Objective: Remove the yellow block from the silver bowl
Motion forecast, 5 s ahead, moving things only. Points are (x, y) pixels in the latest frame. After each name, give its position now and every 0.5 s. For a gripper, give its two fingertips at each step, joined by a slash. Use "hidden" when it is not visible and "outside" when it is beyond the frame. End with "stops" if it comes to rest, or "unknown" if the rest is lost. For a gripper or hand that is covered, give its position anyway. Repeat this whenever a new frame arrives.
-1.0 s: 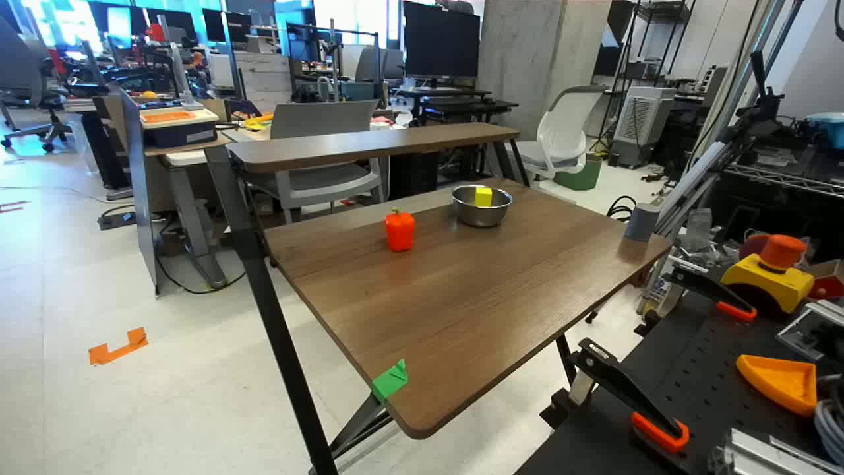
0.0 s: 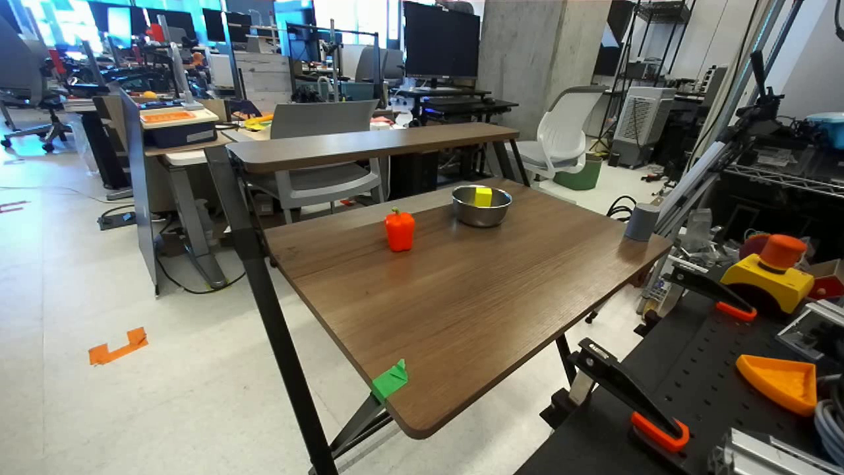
yellow block: (483, 202) (483, 202) (483, 202) (483, 202) (483, 202) (483, 202) (483, 202) (483, 202) (484, 203) (486, 199) (505, 152)
gripper: outside outside (550, 88)/(511, 77) (518, 133)/(475, 126) (512, 155)/(467, 149) (509, 166)/(465, 161) (508, 179)/(466, 176) (510, 189)/(468, 187) (493, 196)/(473, 195) (495, 194)/(480, 193) (509, 140)/(495, 137)

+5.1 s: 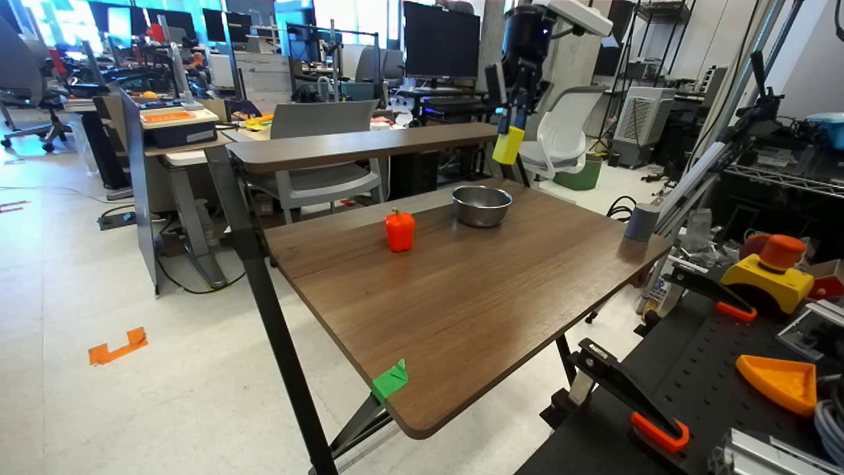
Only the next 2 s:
yellow block: (508, 145) (545, 189) (582, 234) stops
gripper: (517, 137)/(504, 134) (592, 176)/(581, 176) (588, 223)/(579, 226) (601, 226)/(582, 235) unknown

